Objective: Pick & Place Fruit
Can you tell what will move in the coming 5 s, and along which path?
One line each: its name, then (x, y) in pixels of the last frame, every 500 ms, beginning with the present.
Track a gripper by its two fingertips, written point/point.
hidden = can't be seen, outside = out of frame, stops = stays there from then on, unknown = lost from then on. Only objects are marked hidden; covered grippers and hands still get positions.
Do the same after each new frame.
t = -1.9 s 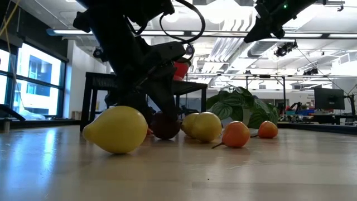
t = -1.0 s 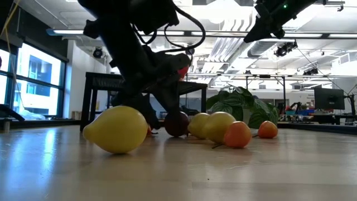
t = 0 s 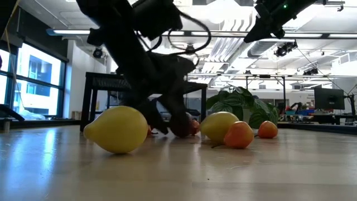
dark red plum: (181, 124) (191, 124) (193, 125) (190, 124) (188, 124) (186, 124) stops
yellow lemon: (220, 127) (218, 127) (219, 127) (220, 127) (220, 127) (221, 127) (223, 127) (228, 127) stops
robot's left gripper: (169, 133)/(188, 127) (173, 130)/(192, 123) (179, 124)/(196, 115) (184, 96)/(189, 93) (189, 89)/(191, 81) (190, 91)/(192, 84) (195, 107)/(196, 103) (192, 115)/(192, 112) (190, 119)/(191, 116) (186, 131)/(187, 130) (184, 131)/(186, 130)

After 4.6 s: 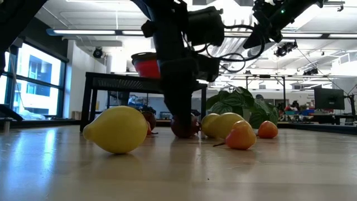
dark red plum: (185, 124) (185, 124) (185, 124) (185, 124) (186, 105) (187, 57) (176, 43) (163, 39) hidden hidden hidden
robot's left gripper: (185, 131)/(187, 130) (184, 131)/(186, 130) (184, 131)/(187, 130) (185, 131)/(188, 129) (185, 115)/(189, 111) (189, 63)/(194, 54) (178, 22)/(184, 14) (162, 39)/(170, 35) (158, 64)/(167, 61) (157, 72)/(166, 71) (156, 72)/(169, 70)

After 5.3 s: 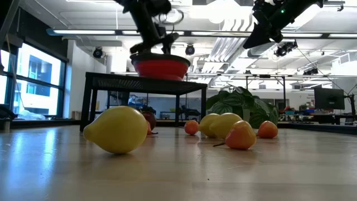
robot's left gripper: (158, 66)/(171, 63) (173, 29)/(184, 23) (175, 23)/(181, 18) (165, 12)/(172, 3) outside outside outside (104, 17)/outside (109, 68)/(133, 50) (107, 102)/(129, 91) (105, 113)/(126, 105)

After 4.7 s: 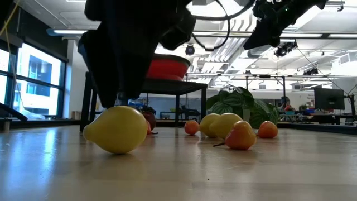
yellow lemon: (117, 130) (117, 130) (117, 130) (117, 130) (117, 130) (117, 130) (116, 130) (116, 130) (123, 120) (147, 72) (163, 26)
robot's left gripper: (104, 108)/(125, 99) (110, 113)/(132, 106) (110, 119)/(133, 112) (106, 134)/(128, 131) (110, 134)/(134, 132) (110, 134)/(134, 131) (117, 134)/(136, 131) (113, 134)/(132, 131) (122, 129)/(135, 125) (147, 79)/(157, 69) (163, 34)/(173, 22)

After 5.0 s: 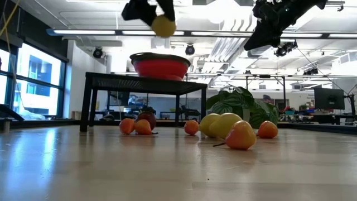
yellow lemon: (163, 26) (169, 28) (169, 37) (167, 38) (165, 40) hidden hidden hidden hidden hidden hidden
robot's left gripper: (163, 34)/(173, 22) (167, 33)/(176, 26) (167, 39)/(176, 34) (165, 40)/(174, 35) (163, 42)/(172, 37) (166, 53)/(175, 50) (164, 64)/(174, 61) (160, 65)/(170, 62) (161, 72)/(171, 69) (164, 71)/(174, 68) (164, 71)/(174, 68)

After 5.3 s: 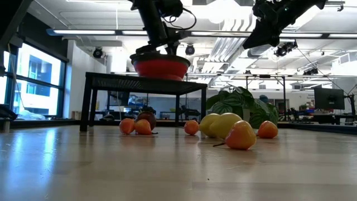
robot's left gripper: (165, 70)/(175, 67) (164, 70)/(178, 67) (161, 61)/(175, 56) (166, 31)/(178, 21) (180, 0)/outside (163, 5)/outside (166, 5)/outside outside (166, 10)/(166, 10) (186, 23)/(186, 23) (170, 8)/(170, 8)
robot's right gripper: (243, 47)/(244, 48) (243, 47)/(244, 48) (243, 47)/(244, 48) (243, 46)/(243, 47) (241, 45)/(242, 46) (242, 45)/(242, 46) (241, 44)/(241, 45) (237, 46)/(238, 46) (244, 54)/(245, 55) (254, 55)/(254, 56) (251, 64)/(251, 64)

